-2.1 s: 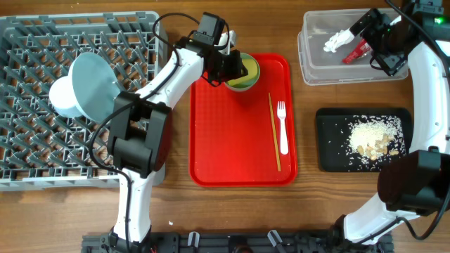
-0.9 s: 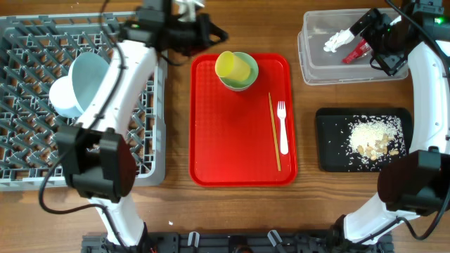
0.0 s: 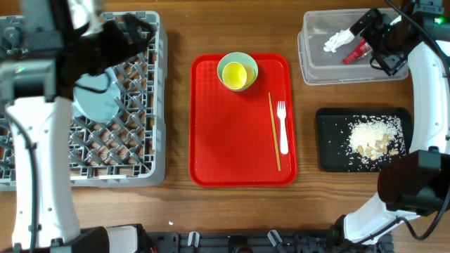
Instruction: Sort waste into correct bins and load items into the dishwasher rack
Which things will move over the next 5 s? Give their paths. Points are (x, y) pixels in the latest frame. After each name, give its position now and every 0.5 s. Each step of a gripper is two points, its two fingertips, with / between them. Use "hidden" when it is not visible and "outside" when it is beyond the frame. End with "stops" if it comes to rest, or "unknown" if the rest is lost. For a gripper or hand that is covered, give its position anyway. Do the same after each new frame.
yellow cup: (238, 75) (236, 75) (235, 75) (234, 75) hidden (233, 74) hidden (234, 72) (237, 69) (235, 63) hidden
robot's left gripper: (119, 49)/(150, 31) (39, 89)/(62, 54) (24, 115)/(46, 77) (10, 128)/(33, 89) (9, 129)/(33, 89) (10, 130)/(34, 90) (10, 130)/(34, 91) (9, 140)/(34, 101) stops
robot's right gripper: (355, 31)/(379, 59) (344, 11)/(351, 48) (248, 46)/(282, 57) (220, 62)/(253, 60) (191, 76)/(220, 67) (192, 75)/(217, 71) (198, 70)/(222, 67) (206, 69)/(226, 67) (223, 70)/(225, 70) (224, 71)/(224, 71) (206, 63)/(206, 63)

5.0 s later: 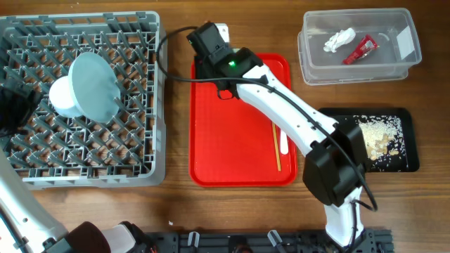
yellow cup: hidden (150, 32) (115, 46) (114, 70) (116, 78) (121, 82) (119, 81) (124, 87) (136, 96) stops
robot's right gripper: (209, 64)/(209, 64) (146, 38)/(146, 38) (119, 48)/(119, 48) (117, 74)/(117, 74) (120, 80)/(121, 81) (126, 76)/(128, 76) (119, 92)/(122, 93) (132, 86)/(136, 88) (135, 70)/(147, 73) (127, 61)/(128, 61) (116, 83)/(116, 83)

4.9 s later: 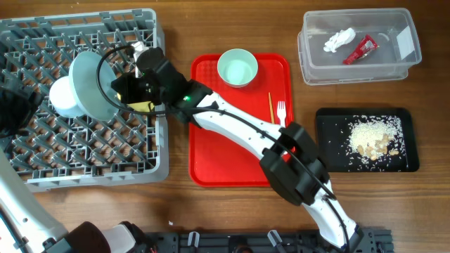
pale green bowl: (238, 68) (238, 68) (238, 68) (238, 68) (238, 68) (221, 62) (200, 55) (156, 33) (117, 44) (122, 52) (119, 51)
robot's right gripper: (114, 84)/(114, 84) (125, 91)/(125, 91) (144, 83)/(144, 83) (205, 39)/(234, 44) (209, 74)/(232, 69) (213, 77)/(214, 77) (189, 67)/(189, 67) (150, 28)/(150, 28) (119, 41)/(119, 41) (123, 43)/(123, 43) (121, 52)/(124, 54)

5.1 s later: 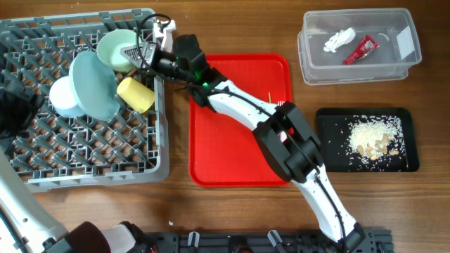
pale green bowl: (119, 51) (121, 51) (121, 51) (121, 51) (121, 51) (121, 51) (121, 51) (121, 53) (128, 51) (132, 48) (130, 47)
robot's left gripper: (12, 145)/(37, 105) (12, 145)/(38, 106) (117, 60)/(143, 47) (134, 45)/(163, 42) (130, 50)/(150, 52) (133, 53)/(142, 54) (133, 53)/(143, 54) (139, 56)/(139, 56) (144, 28)/(144, 28) (126, 34)/(126, 34) (106, 51)/(106, 51)
robot's right gripper: (123, 52)/(127, 54) (151, 42)/(157, 45) outside/(285, 12) (299, 3)/(321, 30) stops

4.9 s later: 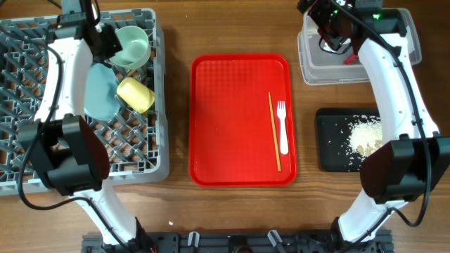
pale green bowl: (129, 47) (131, 46) (132, 46) (133, 46) (127, 43) (121, 35) hidden hidden hidden (114, 37) (109, 36)
light blue plate: (94, 86) (94, 82) (94, 82) (94, 82) (94, 82) (94, 82) (94, 82) (94, 82) (94, 115) stops
robot's left gripper: (108, 50)/(108, 50) (107, 53)/(107, 53) (86, 27)/(88, 26) (114, 39)/(118, 37) (116, 55)/(116, 55) (96, 24)/(98, 22) (127, 35)/(149, 36) (128, 46)/(146, 51) (130, 47)/(130, 47) (137, 34)/(137, 34) (105, 14)/(105, 14)

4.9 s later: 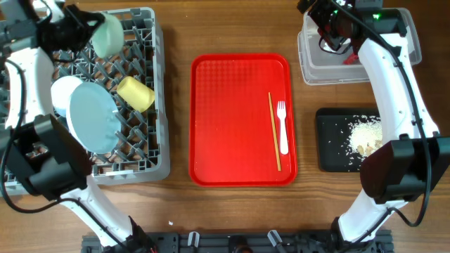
pale green bowl: (108, 35) (115, 38) hidden hidden (116, 43) (120, 39) (124, 34) (122, 37) (115, 47) (115, 57) (115, 61)
robot's left gripper: (104, 17)/(104, 17) (124, 19)/(126, 13) (125, 34)/(142, 35) (127, 50)/(129, 50) (141, 36)/(141, 36) (122, 24)/(122, 24) (121, 13)/(121, 13) (121, 27)/(121, 26) (96, 48)/(96, 26) (123, 29)/(123, 29) (172, 76)/(209, 75)

